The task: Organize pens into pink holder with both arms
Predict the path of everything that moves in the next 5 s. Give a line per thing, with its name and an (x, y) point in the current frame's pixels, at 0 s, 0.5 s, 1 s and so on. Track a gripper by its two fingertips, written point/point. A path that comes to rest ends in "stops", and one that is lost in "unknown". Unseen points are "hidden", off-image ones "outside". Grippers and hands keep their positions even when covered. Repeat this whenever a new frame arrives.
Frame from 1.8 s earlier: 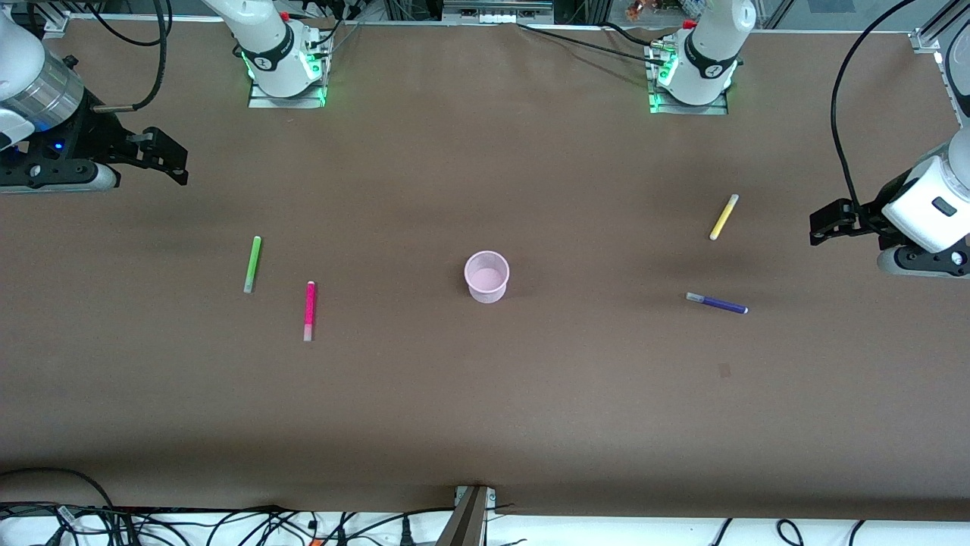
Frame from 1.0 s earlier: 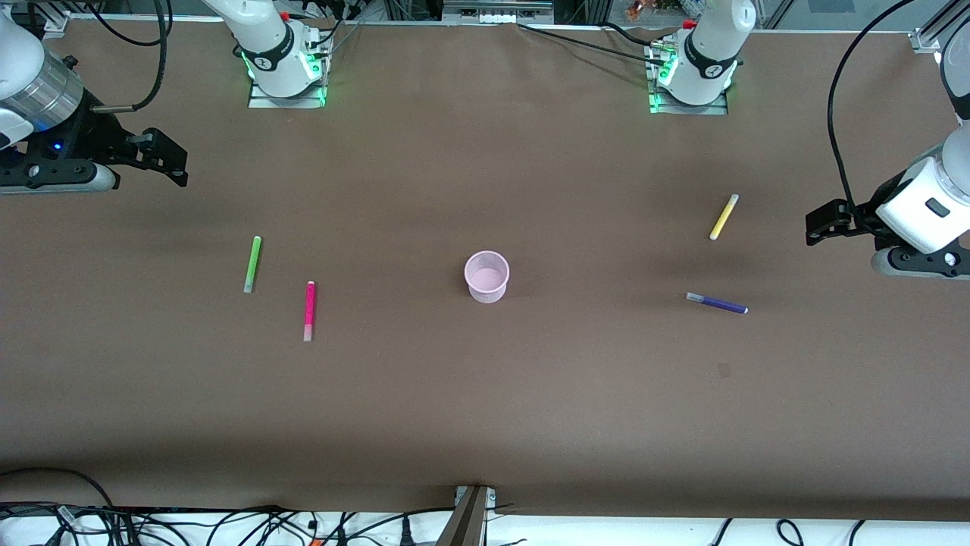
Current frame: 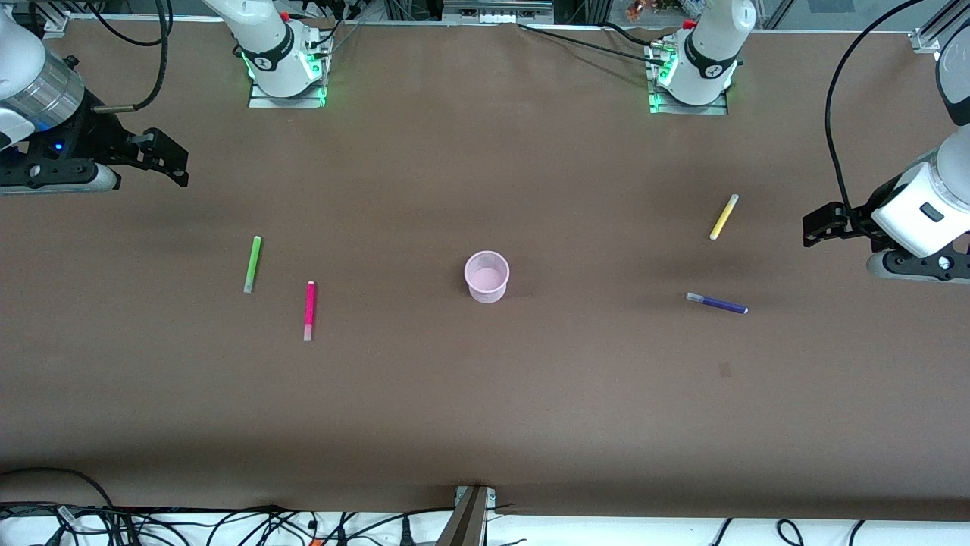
robot's left gripper: (807, 240)/(870, 245) (808, 242)/(870, 246) (806, 246)/(866, 250) (803, 248)/(863, 249) (787, 266)/(840, 259) (770, 284)/(817, 270) (753, 288)/(796, 269) (749, 307)/(782, 279) (742, 313)/(763, 278) (739, 314)/(751, 276) (724, 317)/(733, 280)

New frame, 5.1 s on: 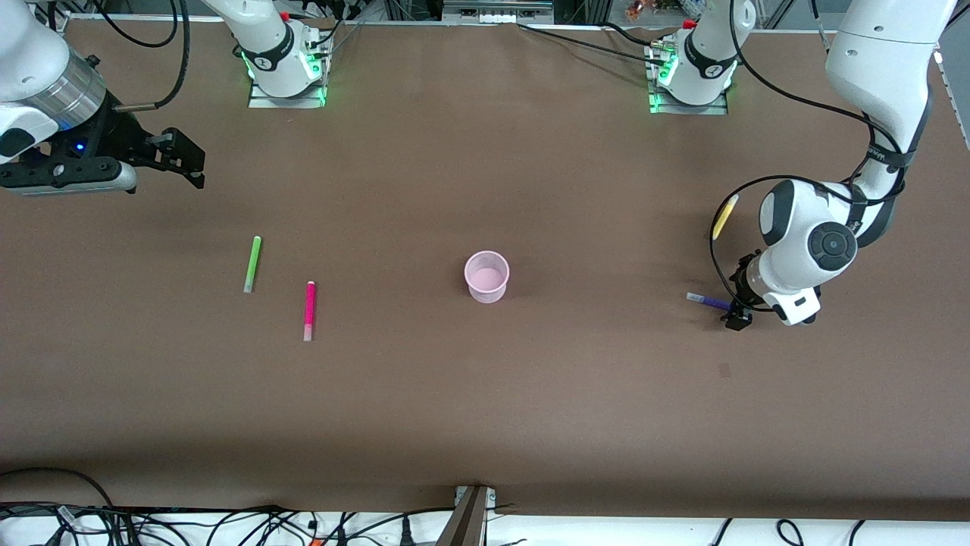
purple pen: (717, 303) (717, 303) (717, 303) (716, 304) (709, 313) (663, 310) (593, 295) (527, 279) (499, 267) (499, 273) (495, 278)
robot's left gripper: (723, 319)/(731, 282) (721, 321)/(728, 286) (720, 319)/(726, 288) (721, 316)/(723, 299) (718, 326)/(719, 319) (665, 315)/(668, 307) (576, 285)/(580, 278) (534, 287)/(539, 281) (508, 279)/(514, 273) stops

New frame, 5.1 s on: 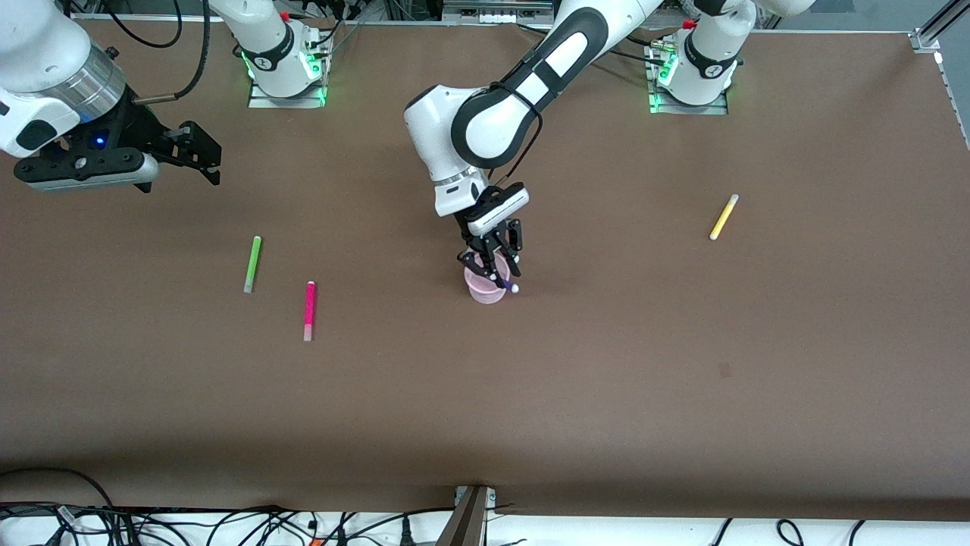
robot's left gripper: (502, 287)/(515, 276) (490, 291)/(524, 263) (549, 265)/(590, 232) (669, 253)/(720, 224) (776, 247)/(838, 236) (810, 263)/(870, 262) (798, 264)/(855, 266) stops
robot's right gripper: (152, 188)/(215, 181) (153, 188)/(216, 181) (154, 188)/(217, 181) (157, 188)/(219, 180) (156, 189)/(219, 181) (187, 193)/(249, 182) (265, 227)/(317, 212) (273, 283)/(316, 277) (289, 293)/(326, 291) (300, 288)/(323, 287) (306, 288)/(316, 287)

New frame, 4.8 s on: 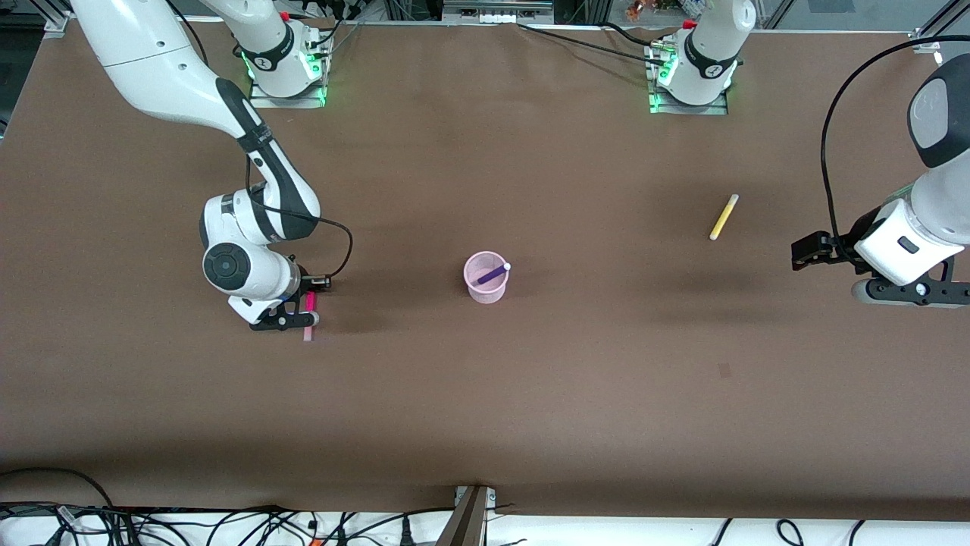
pink pen: (309, 311) (308, 312) (361, 280) (416, 247) (460, 228) (484, 232) (494, 240) (495, 245) (492, 253) (488, 261) (485, 265)
robot's right gripper: (303, 288)/(321, 287) (304, 289)/(312, 288) (334, 270)/(342, 271) (408, 225)/(415, 228) (479, 193)/(485, 197) (492, 208)/(499, 212) (503, 211)/(510, 216) (502, 218)/(509, 222) (499, 225)/(506, 229) (492, 230)/(502, 237) (453, 248)/(487, 262)

